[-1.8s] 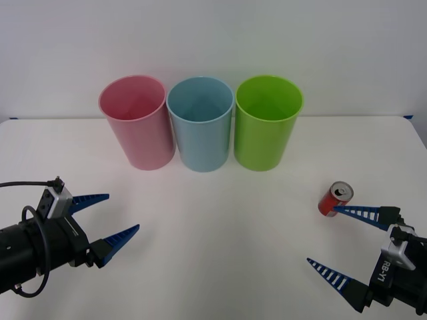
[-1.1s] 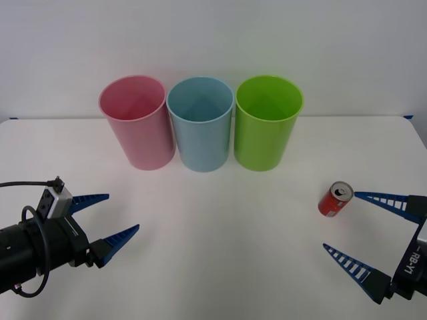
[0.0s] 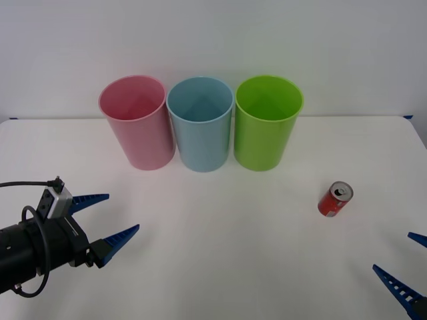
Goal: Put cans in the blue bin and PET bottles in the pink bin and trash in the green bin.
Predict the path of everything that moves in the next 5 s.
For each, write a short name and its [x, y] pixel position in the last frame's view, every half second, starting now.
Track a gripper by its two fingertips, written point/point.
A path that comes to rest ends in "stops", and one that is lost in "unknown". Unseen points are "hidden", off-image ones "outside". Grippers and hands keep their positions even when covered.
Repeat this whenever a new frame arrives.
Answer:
robot's right gripper: [379, 267]/[411, 238] [374, 266]/[406, 242] [366, 256]/[399, 236] [345, 239]/[378, 223] [329, 221]/[363, 208] [318, 210]/[352, 200] [314, 201]/[349, 191] [312, 197]/[346, 188] [314, 193]/[338, 187] [324, 189]/[327, 188] [323, 187]/[326, 186]

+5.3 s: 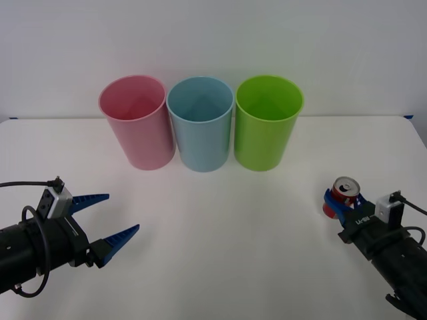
red soda can: [341, 197] [358, 199] [356, 159] [329, 109] [267, 78] [222, 58] [203, 59] [198, 66] [200, 71] hidden hidden
robot's right gripper: [331, 187]/[334, 186] [346, 188]/[350, 185] [341, 148]/[345, 145] [317, 97]/[321, 94] [250, 63]/[254, 61] [210, 47]/[214, 45] [192, 49]/[196, 47] [187, 58]/[190, 57] [190, 63]/[193, 62] [178, 71]/[207, 55] [174, 70]/[210, 50]

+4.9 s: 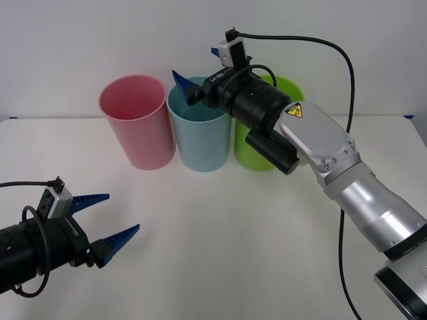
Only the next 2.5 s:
robot's right gripper: [175, 72]/[210, 52] [179, 62]/[216, 40] [224, 79]/[258, 53] [290, 152]/[318, 116] [322, 220]/[346, 179] [343, 258]/[361, 212]

